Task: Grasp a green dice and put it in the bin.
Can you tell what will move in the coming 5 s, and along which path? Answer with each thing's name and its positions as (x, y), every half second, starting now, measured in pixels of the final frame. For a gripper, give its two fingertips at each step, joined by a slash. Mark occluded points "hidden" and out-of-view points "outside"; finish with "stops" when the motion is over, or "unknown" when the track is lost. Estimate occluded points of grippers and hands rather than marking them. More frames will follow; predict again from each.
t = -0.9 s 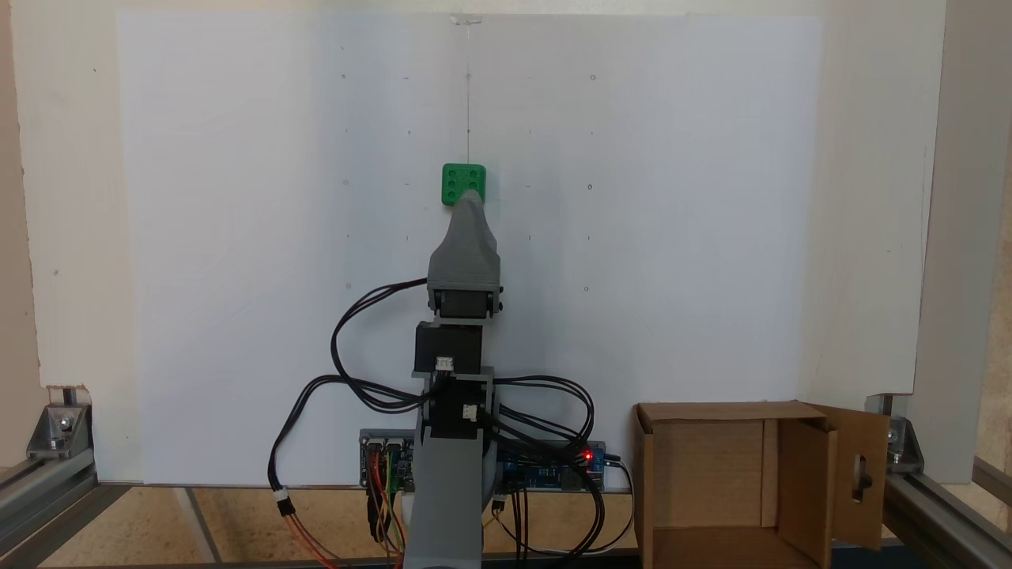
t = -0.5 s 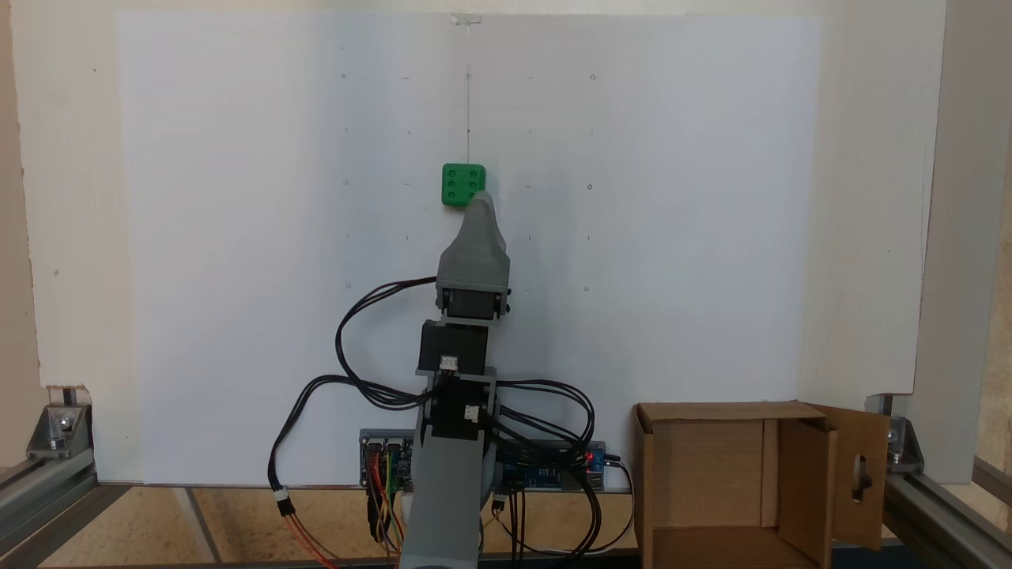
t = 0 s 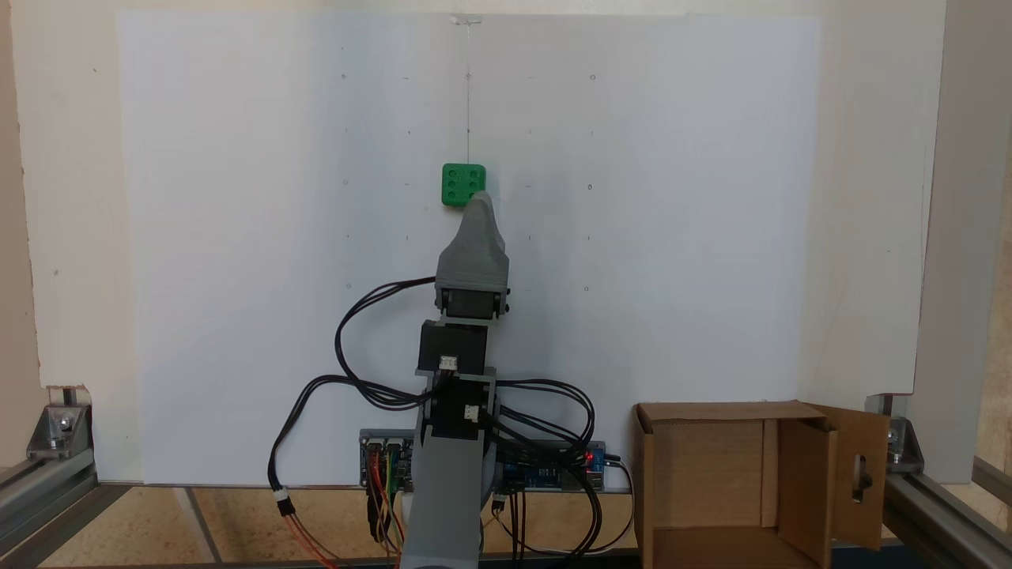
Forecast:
gripper: (478, 208)/(476, 206) (465, 206)/(467, 204) (431, 166)/(437, 174) (452, 142)/(453, 185) (463, 209)/(457, 272) (466, 172)/(457, 237) (465, 162)/(457, 227) (460, 160)/(453, 224) (462, 159)/(455, 221) (471, 151)/(461, 211) (472, 149)/(463, 208)

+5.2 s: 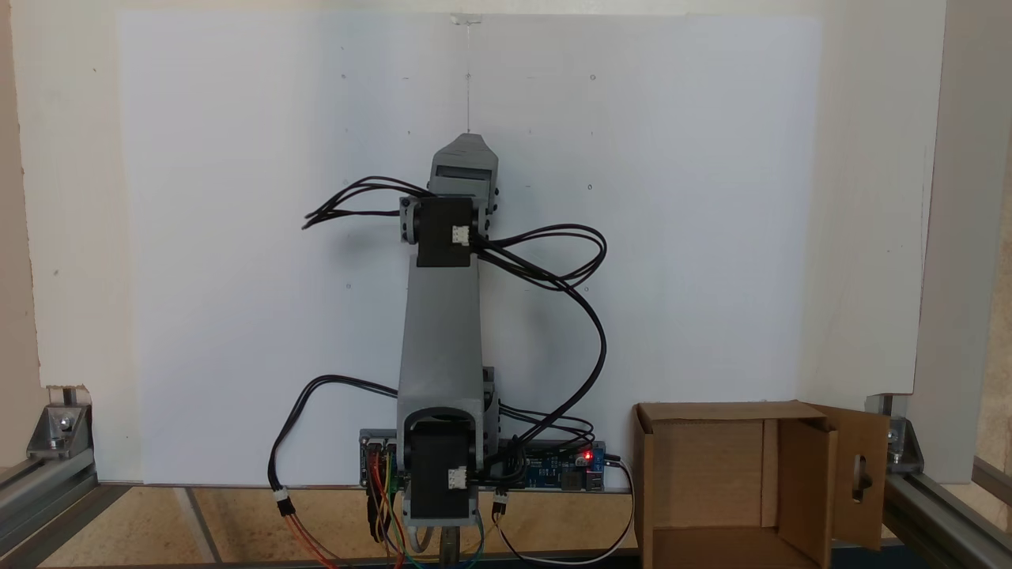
green dice: hidden hidden hidden hidden hidden (701, 416) (756, 474) (758, 480) (739, 491) (727, 498) (727, 498)
gripper: (472, 146)/(463, 204) (472, 148)/(463, 202) (468, 173)/(463, 202) (470, 177)/(463, 211) (579, 260)/(557, 289) (748, 448)/(712, 452) (795, 491)/(761, 490) (860, 495)/(784, 489) (697, 187)/(640, 227) (435, 142)/(437, 187) (467, 141)/(463, 170)

